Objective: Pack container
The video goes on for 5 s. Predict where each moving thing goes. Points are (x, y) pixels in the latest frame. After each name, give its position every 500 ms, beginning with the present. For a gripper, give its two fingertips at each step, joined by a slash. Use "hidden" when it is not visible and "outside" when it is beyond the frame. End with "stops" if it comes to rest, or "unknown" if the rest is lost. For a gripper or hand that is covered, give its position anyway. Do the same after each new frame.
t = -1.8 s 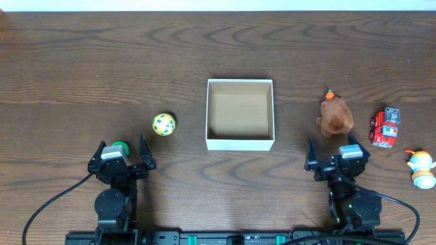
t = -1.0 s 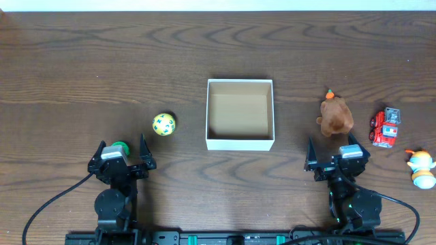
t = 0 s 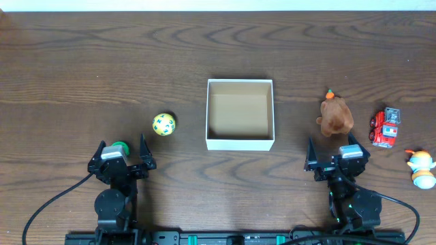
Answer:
robot's right gripper: (309, 139)/(346, 134) (307, 139)/(343, 136) (335, 109)/(375, 114) (378, 95)/(420, 105) (380, 110)/(416, 120) (369, 118)/(402, 128) (367, 123)/(395, 131) (370, 123)/(397, 132) (377, 121)/(399, 129) stops

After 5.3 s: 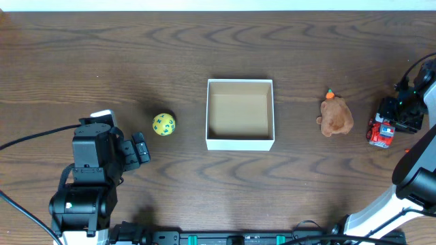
red toy fire truck: (383, 128) (380, 128) (375, 112) (364, 86) (315, 95) (265, 104) (258, 110) stops
brown capybara plush: (335, 114) (335, 114) (335, 114) (335, 114) (335, 114) (335, 114) (335, 114) (335, 114) (335, 114) (335, 114) (331, 103)
robot's right gripper: (375, 122)/(396, 129) (378, 123)/(392, 129) (379, 123)/(391, 128) (356, 81)/(371, 83) (268, 78)/(282, 77) (250, 103)/(263, 105) (252, 108)/(265, 110) (242, 96)/(270, 96) (340, 58)/(382, 69) (327, 116)/(355, 118) (341, 111)/(342, 111)

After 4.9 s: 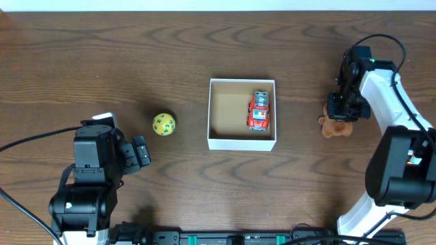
brown capybara plush: (337, 116) (307, 50) (232, 93) (234, 98) (236, 102) stops
orange and blue duck toy: (422, 169) (422, 169) (422, 169) (422, 169) (422, 169) hidden (422, 169) (422, 169) (421, 168) (418, 167) (401, 124)
robot's right gripper: (340, 119)/(341, 119) (303, 64)/(306, 64) (234, 98)/(237, 99) (238, 107)/(240, 107) (230, 107)/(248, 109) (234, 83)/(265, 87) (395, 82)/(426, 115) (433, 138)/outside (415, 151)/(434, 182) (419, 167)/(420, 167) (400, 124)/(400, 124)

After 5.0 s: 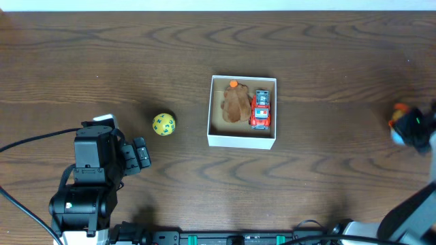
red toy fire truck: (260, 110) (260, 110) hidden (260, 110) (260, 109) (262, 108) (266, 106) (266, 106) (266, 106) (262, 103) (257, 99)
brown capybara plush: (236, 102) (236, 102) hidden hidden (238, 98) (239, 97) (242, 94) (243, 93) (243, 93) (238, 93) (232, 93)
orange and blue duck toy: (401, 124) (295, 67) (223, 101) (219, 108) (222, 114) (224, 116) (230, 117) stops
white open cardboard box: (242, 112) (242, 112) (242, 112) (242, 112) (242, 110) (243, 109) (247, 105) (248, 104) (248, 104) (244, 103) (239, 102)
robot's right gripper: (400, 124)/(400, 124) (286, 80)/(286, 80) (231, 106)/(231, 106) (223, 113)/(223, 113) (221, 123)/(221, 123) (220, 117)/(231, 107) (221, 110)/(235, 99) (264, 77)/(290, 75) (313, 98)/(325, 103) (285, 85)/(298, 88) (271, 76)/(285, 78)

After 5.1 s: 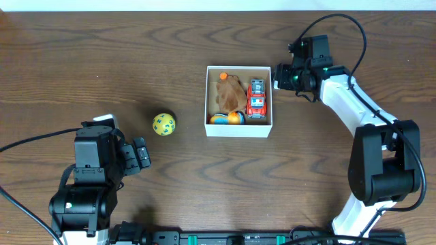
yellow ball with blue marks: (163, 125) (163, 125) (163, 125) (163, 125) (163, 126) (162, 129) hidden hidden hidden (258, 118) (258, 118)
robot's left gripper: (101, 153)/(139, 143) (100, 128)/(139, 119) (138, 111)/(170, 107) (144, 124)/(174, 120) (153, 125)/(167, 124) (155, 127)/(165, 126) (180, 94)/(191, 95) (240, 102)/(249, 105) (238, 110)/(258, 119) (169, 89)/(206, 94) (68, 120)/(102, 98)
robot's right gripper: (272, 77)/(289, 80) (328, 105)/(355, 115) (327, 110)/(357, 120) stops

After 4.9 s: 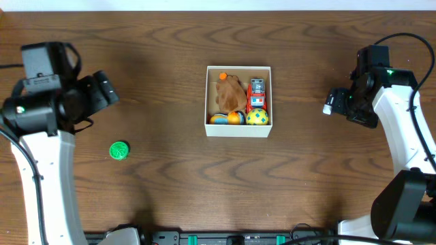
robot's left gripper: (70, 111)/(106, 91) (95, 148)/(123, 128) (110, 164)/(136, 145) (110, 163)/(135, 144) (108, 165)/(134, 146) (111, 163)/(130, 149) (113, 162)/(128, 151) (115, 136)/(130, 127) (110, 127)/(135, 117) (103, 147)/(131, 131) (111, 152)/(137, 136)

